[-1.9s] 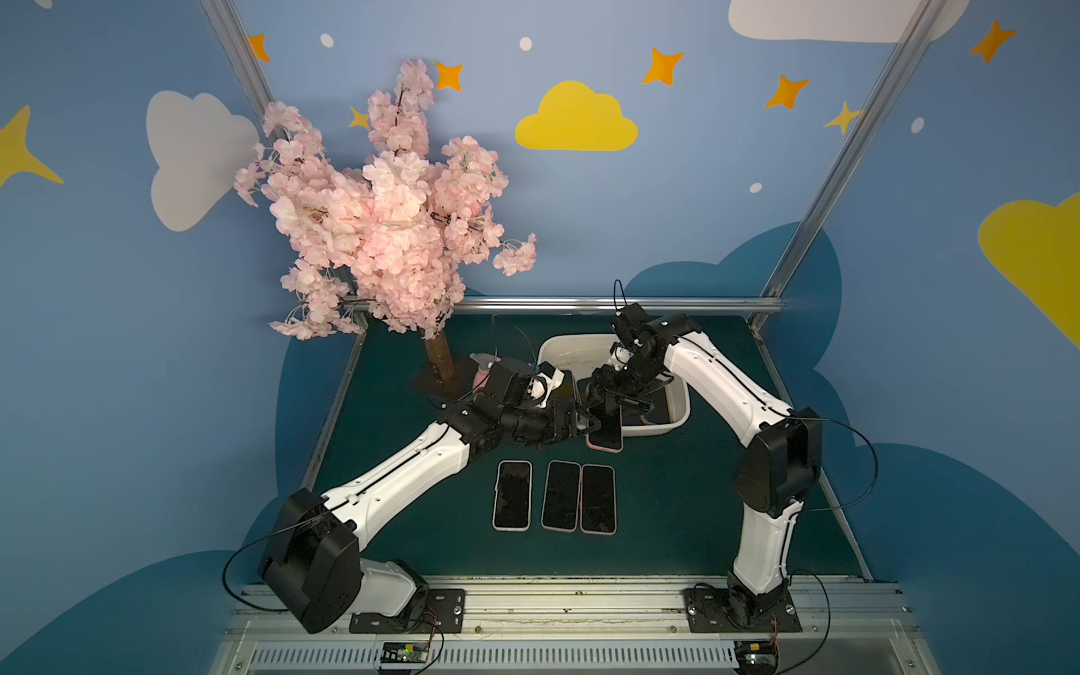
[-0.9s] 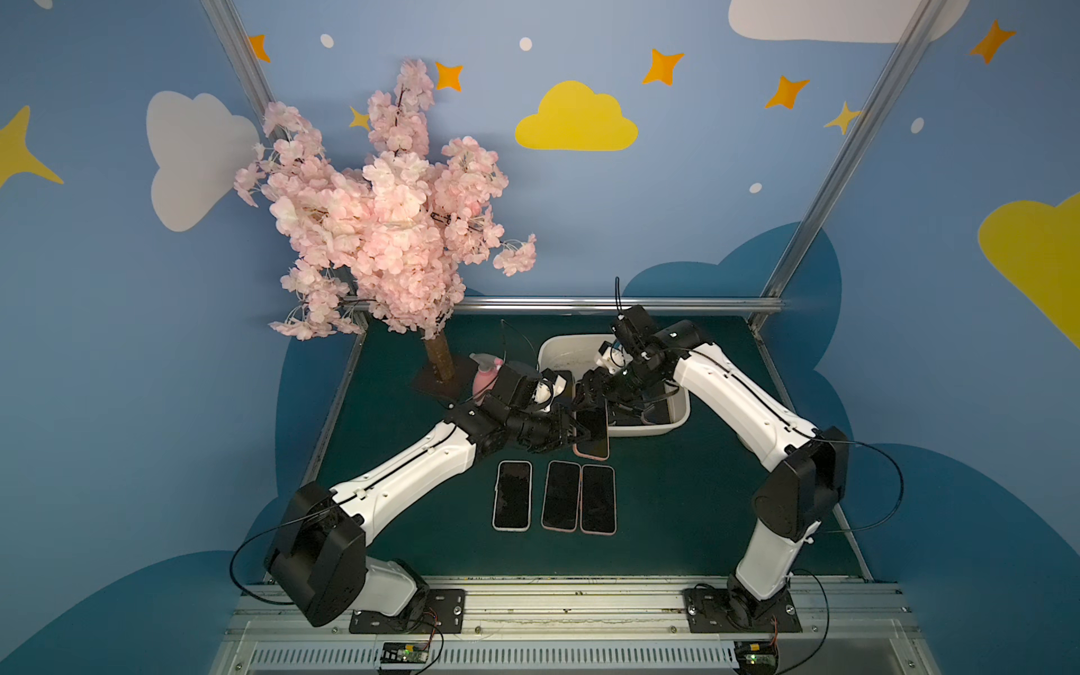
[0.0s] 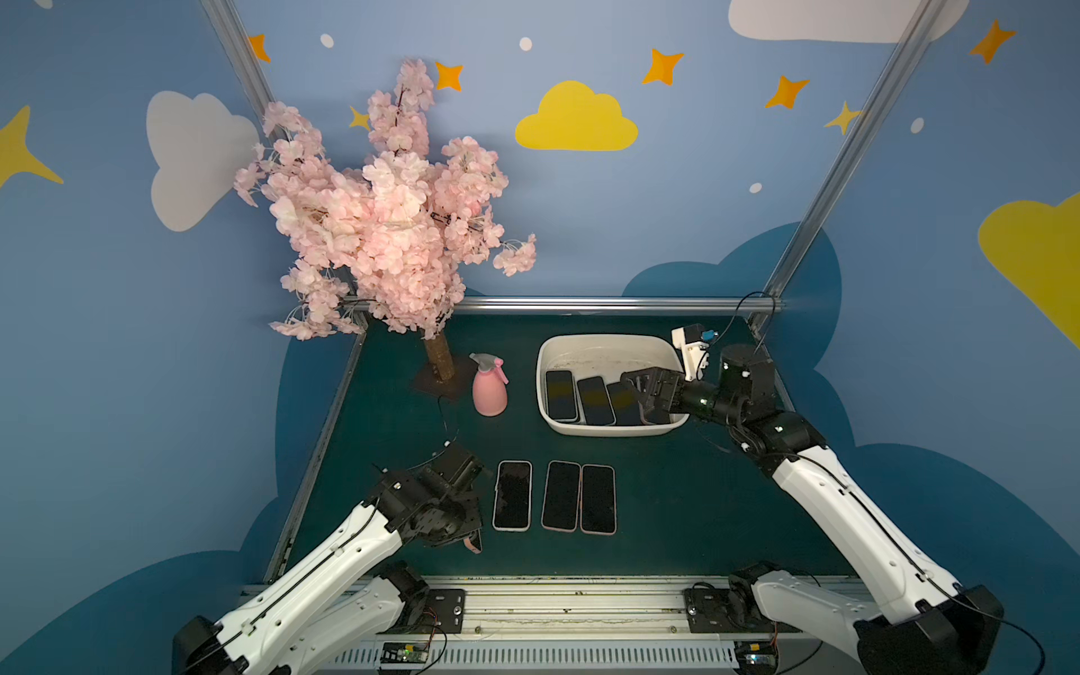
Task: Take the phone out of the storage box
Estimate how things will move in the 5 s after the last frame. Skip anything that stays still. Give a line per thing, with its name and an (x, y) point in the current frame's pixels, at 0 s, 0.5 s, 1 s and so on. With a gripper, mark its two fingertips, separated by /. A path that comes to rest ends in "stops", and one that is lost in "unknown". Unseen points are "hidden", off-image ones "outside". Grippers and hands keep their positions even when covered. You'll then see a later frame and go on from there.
black phone with pale pink rim: (467, 520) (479, 506) (496, 496) (504, 492) stops
black phone with white rim: (513, 494) (513, 494) (523, 493) (534, 491) stops
left gripper: (471, 516)/(467, 535) (488, 503)/(478, 515) (505, 493)/(493, 506) (514, 491)/(502, 505) (520, 487)/(509, 503) (518, 481)/(510, 499) (515, 468)/(511, 490) (518, 453)/(514, 479) (522, 448)/(517, 473) stops
right gripper: (624, 378)/(638, 398) (638, 380)/(646, 407) (638, 383)/(646, 408) (638, 383)/(646, 408) (638, 383)/(646, 408) (637, 382)/(647, 406) (632, 379)/(651, 398) (627, 380)/(657, 393) (629, 388)/(663, 400) (632, 397)/(669, 407) (633, 401)/(671, 411)

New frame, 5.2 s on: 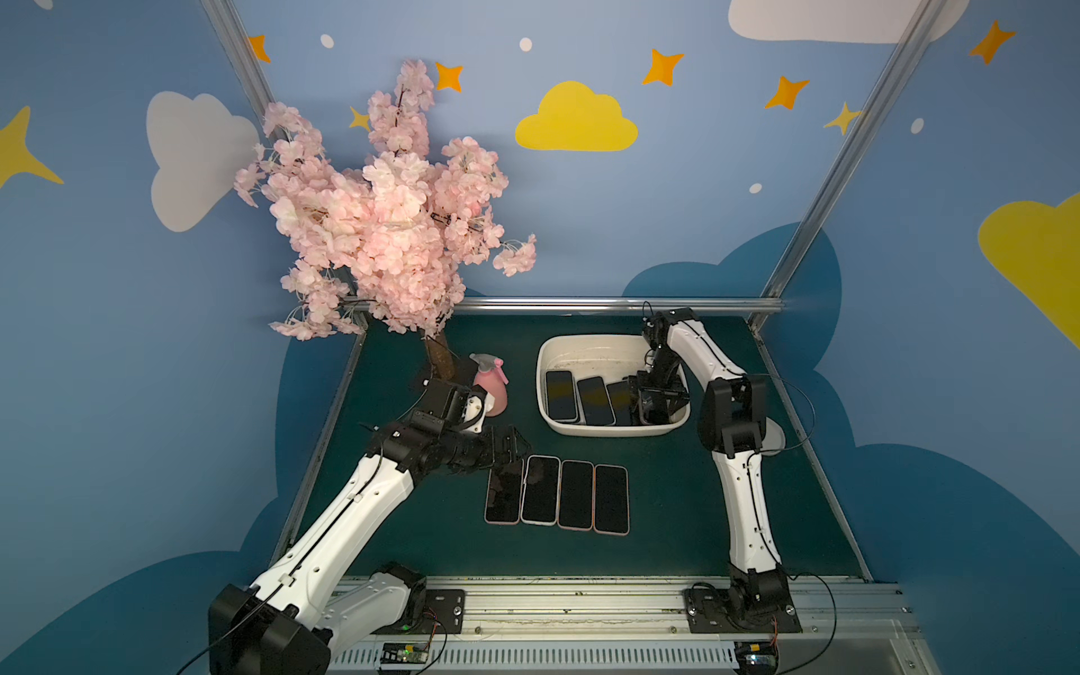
phone with salmon pink back: (651, 400) (645, 400) (648, 400) (642, 400) (626, 398) (628, 398) (631, 397) (631, 397) (631, 397) (646, 395) (650, 395)
right gripper: (633, 402)/(670, 412) (633, 403)/(660, 412) (629, 402)/(667, 408) (625, 398)/(661, 407) (612, 388)/(645, 403) (609, 383)/(645, 399) (609, 380)/(648, 393) (608, 380)/(647, 390) (610, 380)/(648, 390) (626, 378)/(664, 388) (629, 380)/(668, 390)

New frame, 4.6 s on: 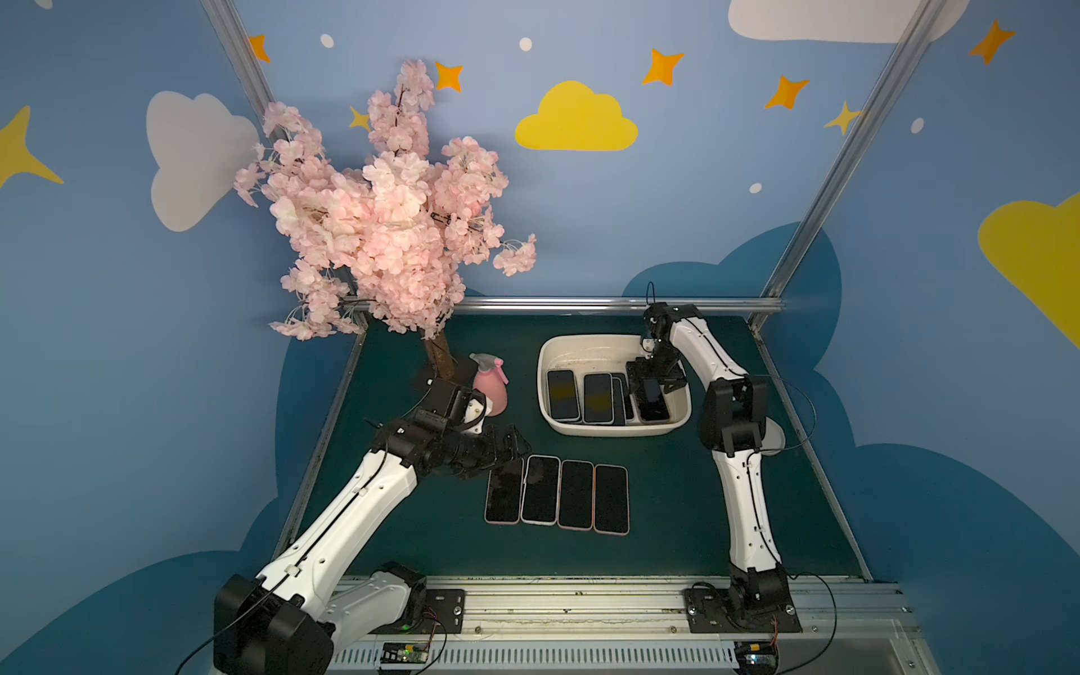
phone with salmon pink back: (650, 395) (650, 395) (650, 395) (650, 395) (651, 395) (651, 395) (651, 395) (649, 396) (642, 398) (616, 399) (612, 399)
dark phone with silver edge: (609, 400) (609, 400) (609, 400) (609, 400) (609, 400) (609, 400) (609, 400) (609, 400) (606, 400) (595, 401) (587, 402)
right gripper: (629, 378)/(668, 388) (629, 381)/(668, 391) (628, 383)/(668, 393) (628, 380)/(669, 390) (629, 377)/(669, 388) (629, 375)/(670, 385) (631, 371)/(670, 381) (628, 377)/(666, 388) (628, 378)/(660, 392) (601, 373)/(628, 387) (581, 375)/(610, 388)

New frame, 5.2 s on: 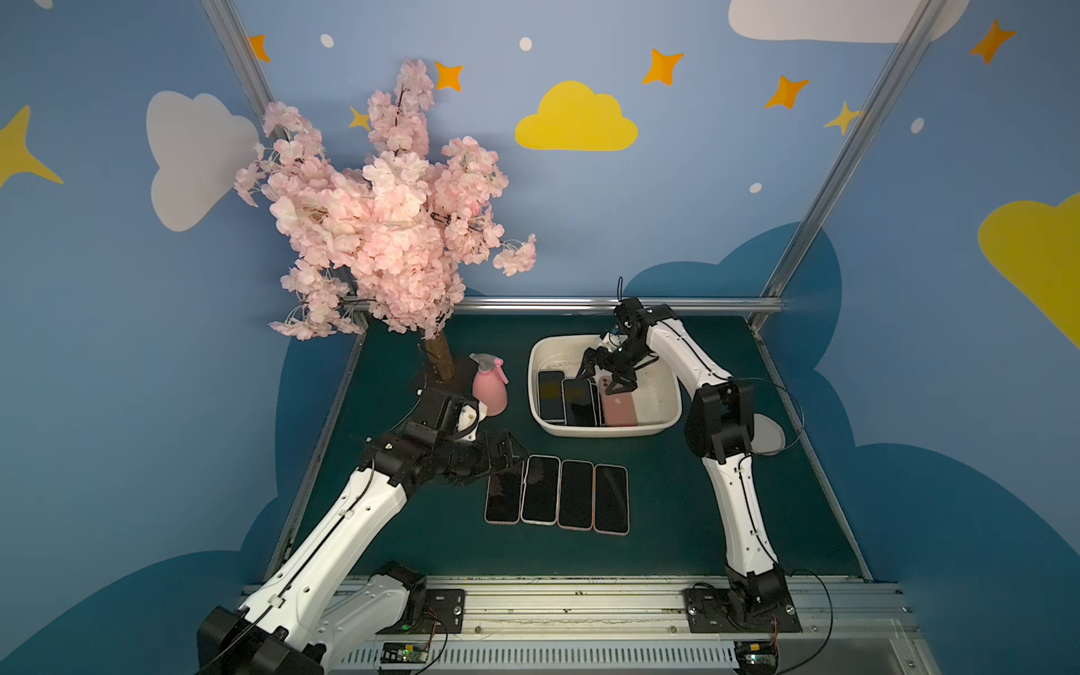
phone with salmon pink back: (618, 400) (619, 401) (620, 402) (622, 403) (624, 403) (626, 403) (632, 402) (638, 402) stops
right gripper: (579, 378)/(609, 391) (594, 385)/(628, 398) (603, 390)/(640, 402) (604, 392)/(642, 402) (605, 393)/(643, 401) (605, 393)/(643, 400) (611, 391)/(650, 401) (618, 390)/(656, 401) stops

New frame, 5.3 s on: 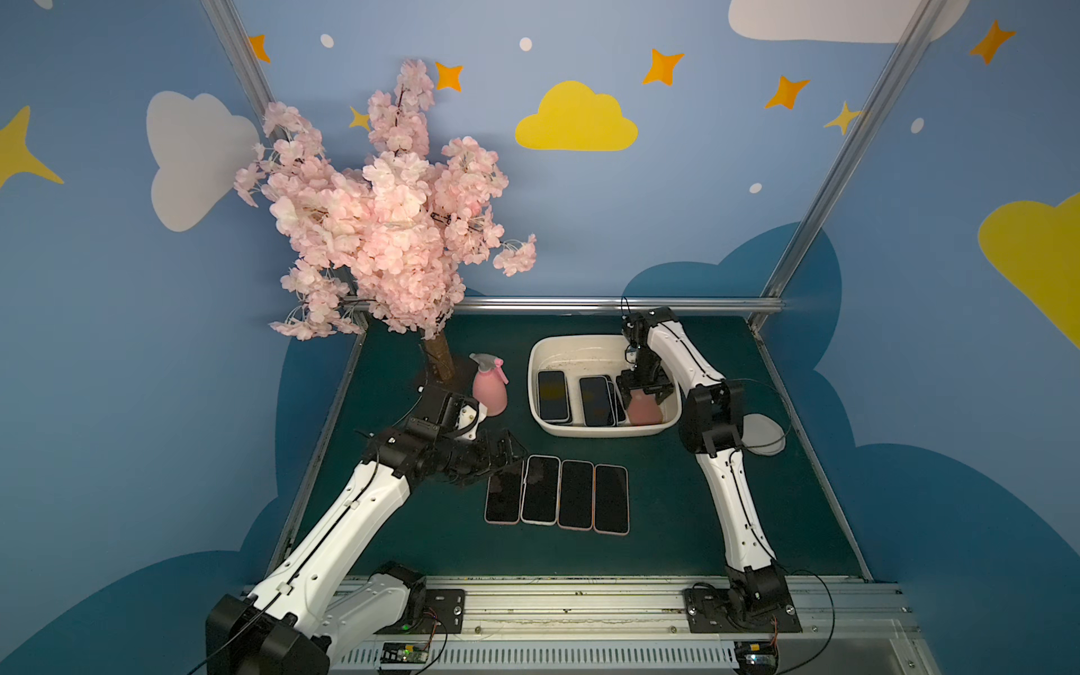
phone with salmon pink back: (641, 402) (640, 384) (622, 360) (586, 366) (566, 375) (563, 384) (534, 417) (497, 457) (471, 485) (466, 492) (468, 495)
left gripper: (521, 444)/(515, 469) (525, 437)/(518, 461) (550, 412)/(543, 432) (587, 392)/(580, 412) (576, 393)/(568, 413) (565, 392)/(557, 409) (536, 421)/(528, 433) (500, 460)/(490, 469) (476, 483)/(471, 494) (472, 484)/(480, 498) (476, 484)/(485, 500)
right gripper: (623, 393)/(660, 398) (625, 376)/(657, 384) (612, 355)/(640, 368) (576, 360)/(603, 376) (559, 364)/(584, 379) (553, 371)/(575, 390) (555, 371)/(579, 392) (559, 369)/(584, 389) (564, 371)/(590, 391) (571, 376)/(598, 397) (584, 376)/(607, 402)

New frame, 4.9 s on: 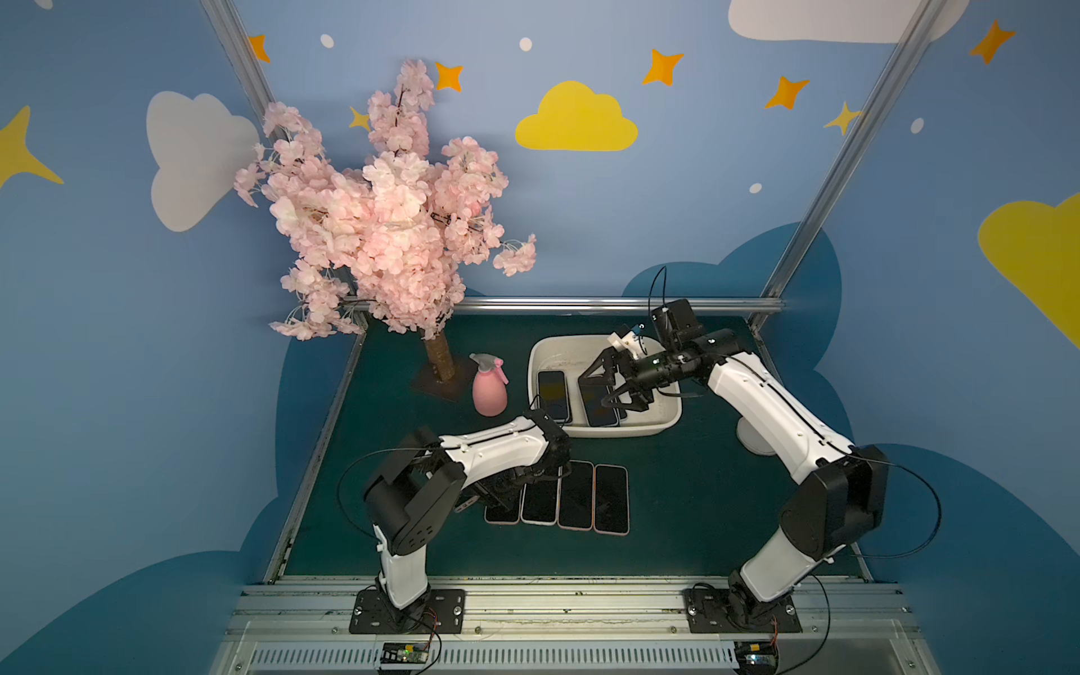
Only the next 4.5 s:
left gripper: (476, 484)/(484, 499) (478, 484)/(488, 501) (478, 481)/(493, 502) (483, 469)/(504, 492) (476, 464)/(503, 483) (472, 457)/(503, 474) (469, 451)/(501, 467) (491, 439)/(525, 452) (522, 456)/(523, 478) (532, 461)/(524, 485)
right gripper: (582, 376)/(604, 402) (592, 376)/(618, 402) (592, 376)/(618, 402) (592, 376)/(618, 402) (592, 376)/(618, 402) (592, 381)/(616, 407) (592, 381)/(616, 405) (575, 393)/(616, 395) stops

